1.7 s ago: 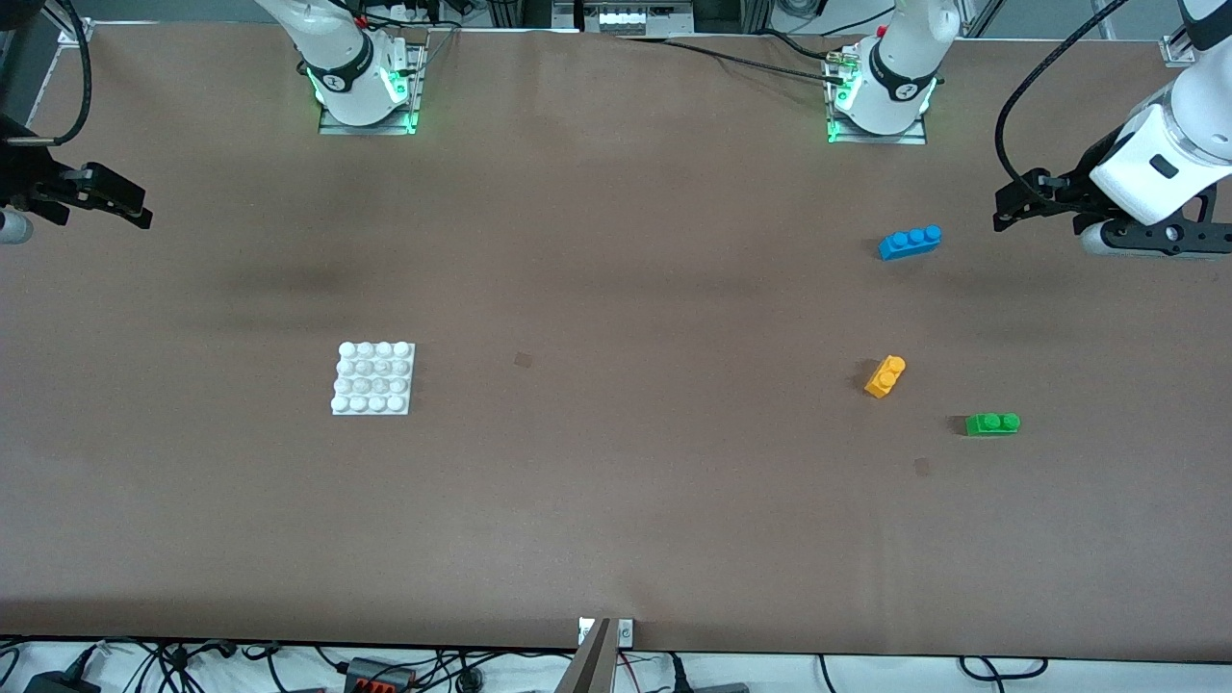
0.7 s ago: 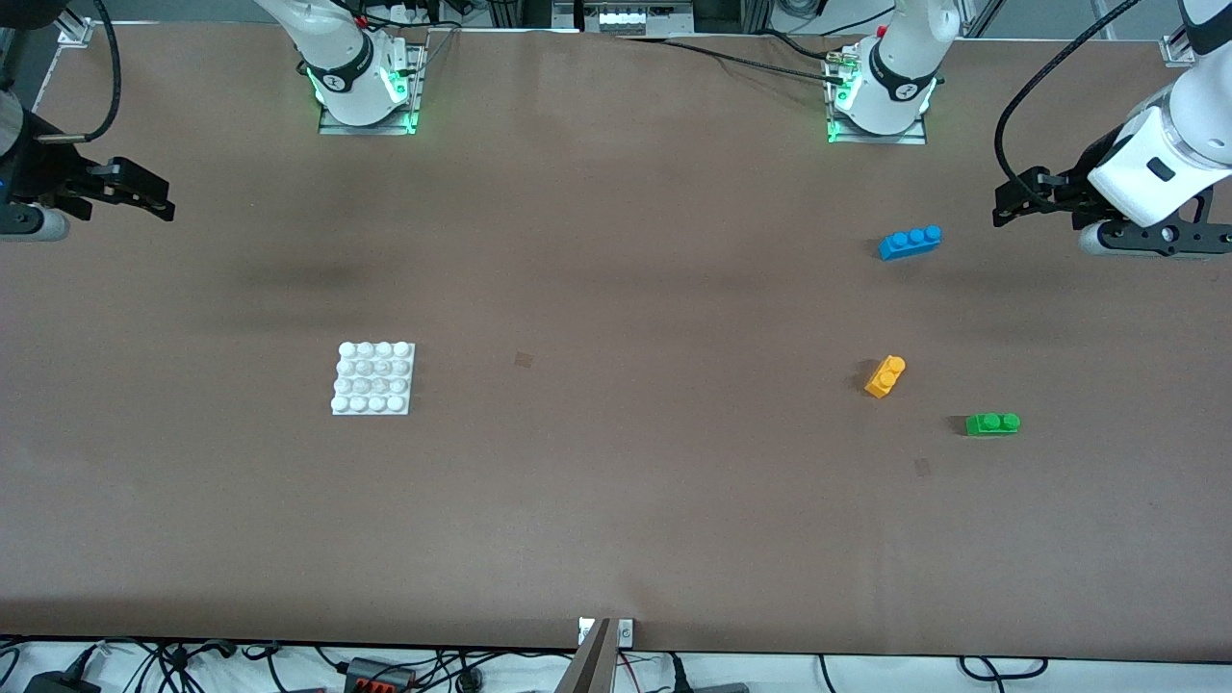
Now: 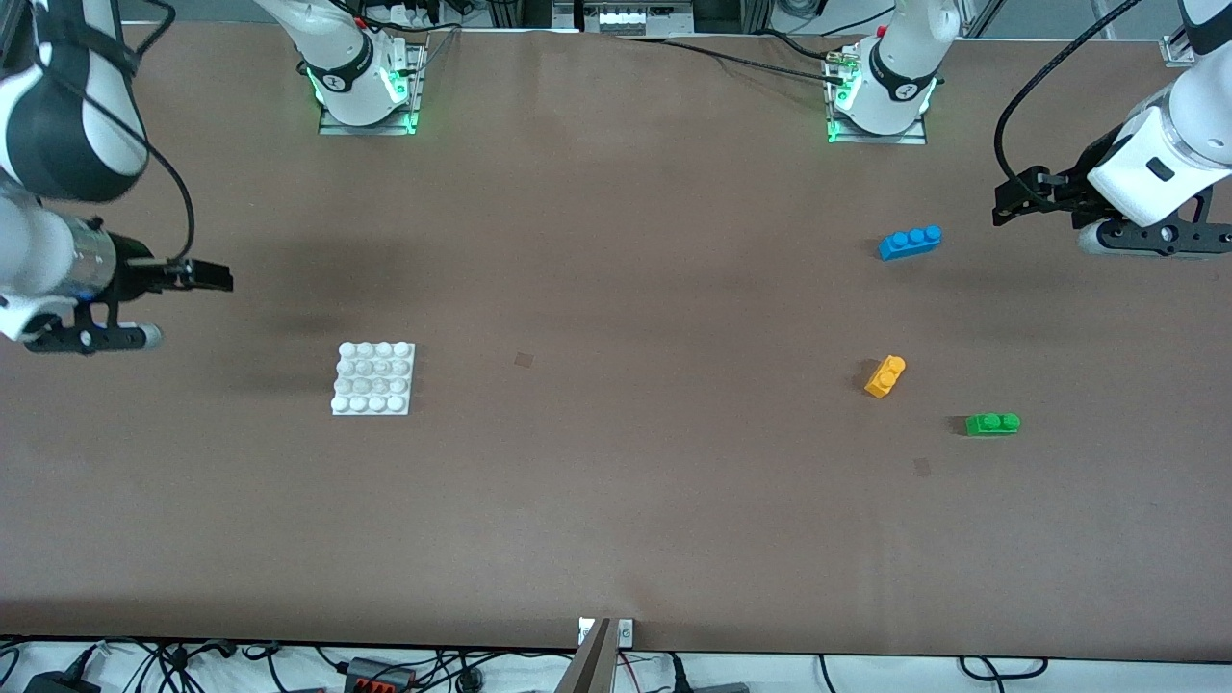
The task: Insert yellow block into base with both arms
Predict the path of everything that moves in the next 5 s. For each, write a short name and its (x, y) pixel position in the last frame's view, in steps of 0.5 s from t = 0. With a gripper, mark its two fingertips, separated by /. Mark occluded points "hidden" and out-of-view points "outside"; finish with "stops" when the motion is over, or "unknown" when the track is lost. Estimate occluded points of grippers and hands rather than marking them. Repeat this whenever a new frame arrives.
white studded base: (373, 377) (373, 377) (373, 377) (373, 377) (373, 377) (372, 377) (373, 377) (416, 372) (460, 366) (537, 363) (611, 360)
robot's left gripper: (997, 219)/(1070, 222) (997, 216)/(1070, 220) (999, 217)/(1072, 220) (999, 217)/(1072, 221) (999, 217)/(1071, 221) (999, 217)/(1072, 221) (999, 217)/(1072, 221) (999, 217)/(1072, 221) (999, 217)/(1072, 221) (999, 217)/(1072, 223) (997, 252)/(1053, 296)
robot's right gripper: (162, 284)/(227, 282) (271, 369)/(324, 368) (317, 379)/(364, 384) (326, 376)/(374, 380) (326, 377)/(373, 379) (330, 378)/(373, 380) (333, 379)/(372, 380) (349, 379)/(383, 379) (405, 373)/(437, 371) (504, 366)/(533, 365) (578, 358)/(608, 360)

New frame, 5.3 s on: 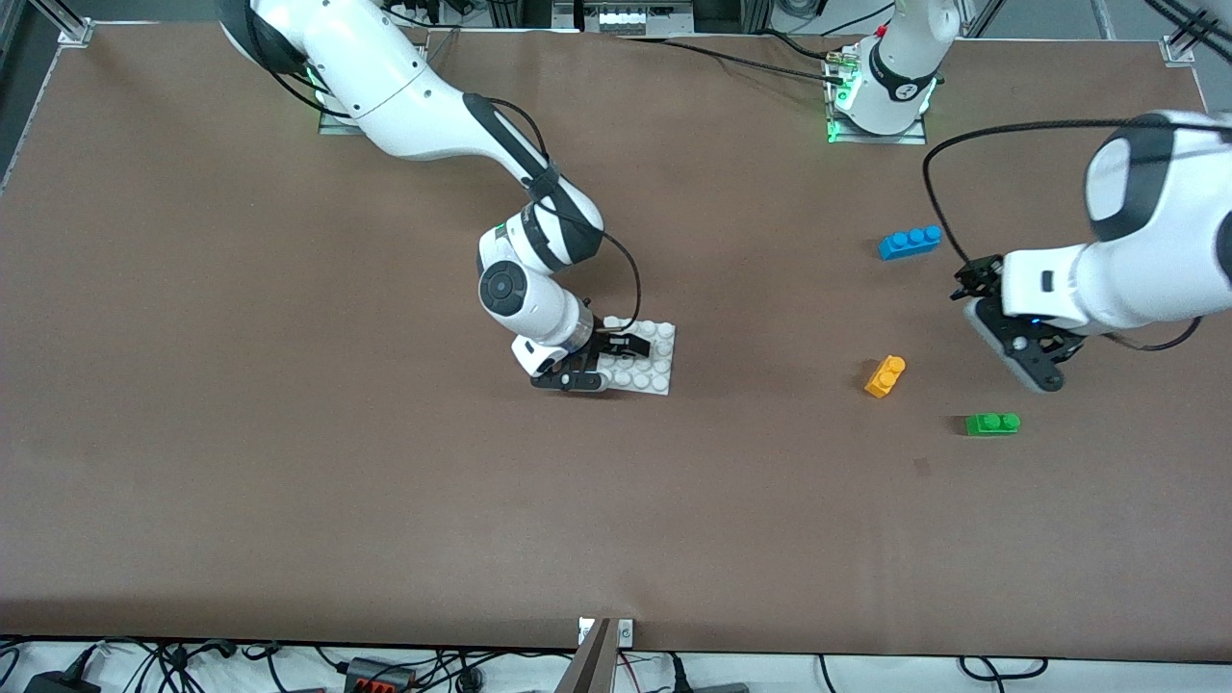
robot's left gripper: (957, 297)/(1001, 347) (889, 321)/(922, 371) (884, 339)/(914, 386) (885, 361)/(913, 406) (883, 366)/(911, 409) (884, 369)/(908, 407) (887, 368)/(910, 403) (888, 366)/(908, 396) (886, 370)/(901, 393) (889, 375)/(899, 391) (893, 366)/(903, 383)
robot's right gripper: (599, 356)/(631, 357) (612, 362)/(647, 357) (600, 373)/(648, 365) (490, 367)/(547, 362) (388, 309)/(455, 307) (303, 249)/(378, 247) (237, 222)/(315, 219) (103, 247)/(181, 240) (92, 263)/(168, 257) (81, 239)/(154, 234) (66, 237)/(138, 234)

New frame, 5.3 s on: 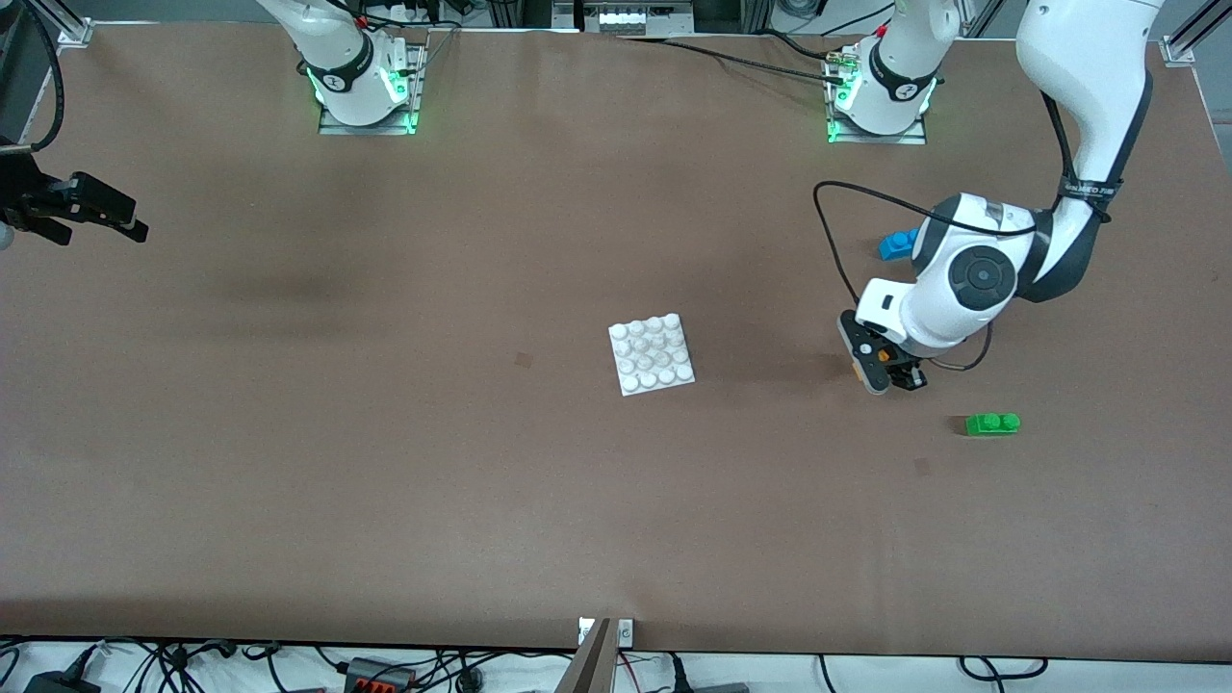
yellow block: (874, 360) (808, 352) (698, 339) (651, 334) stops
robot's left gripper: (873, 355)/(882, 373) (805, 347)/(812, 366) (693, 335)/(696, 354) (651, 320)/(655, 339) (647, 323)/(650, 340) (650, 327)/(653, 345) (650, 329)/(653, 347) (650, 330)/(653, 347) (646, 328)/(652, 358) (651, 318)/(662, 368) (689, 320)/(705, 372)

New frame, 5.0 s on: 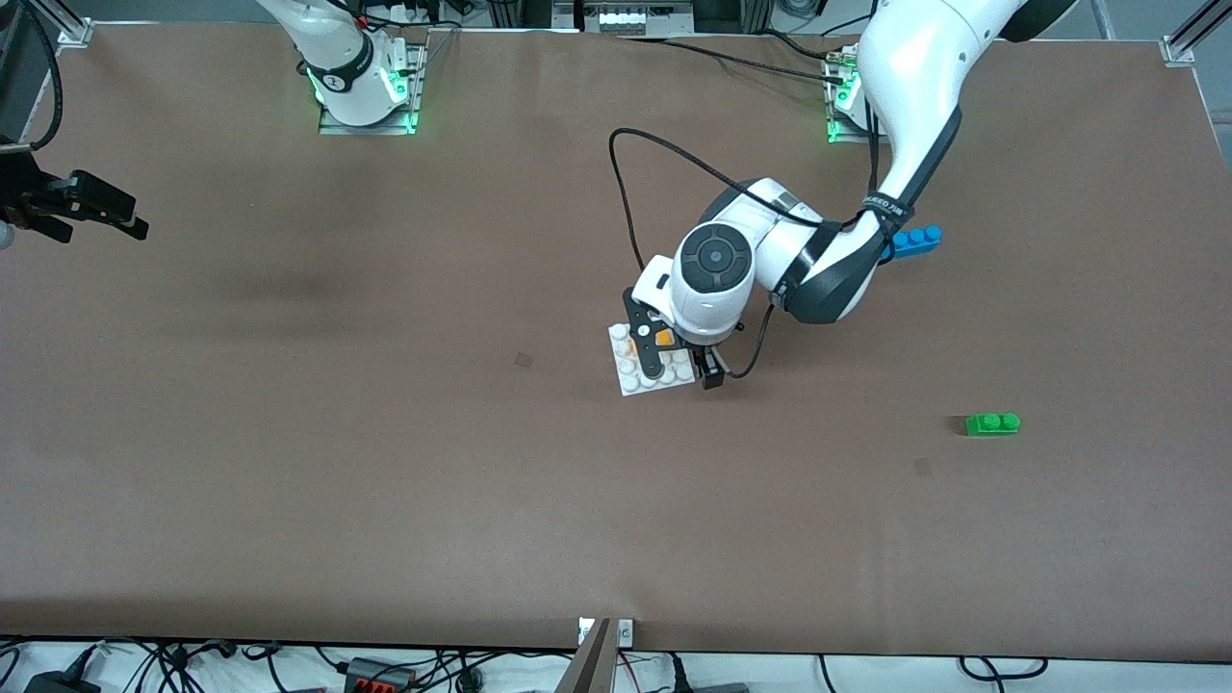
robot's left gripper: (686, 321)/(702, 373) (715, 322)/(736, 376) (676, 310)/(701, 360) (652, 323)/(688, 361) (650, 348)/(689, 383) (691, 344)/(739, 379) (776, 307)/(835, 341) (895, 273)/(971, 295) (987, 243)/(1067, 247) (963, 229)/(1039, 235) (967, 225)/(1041, 227)

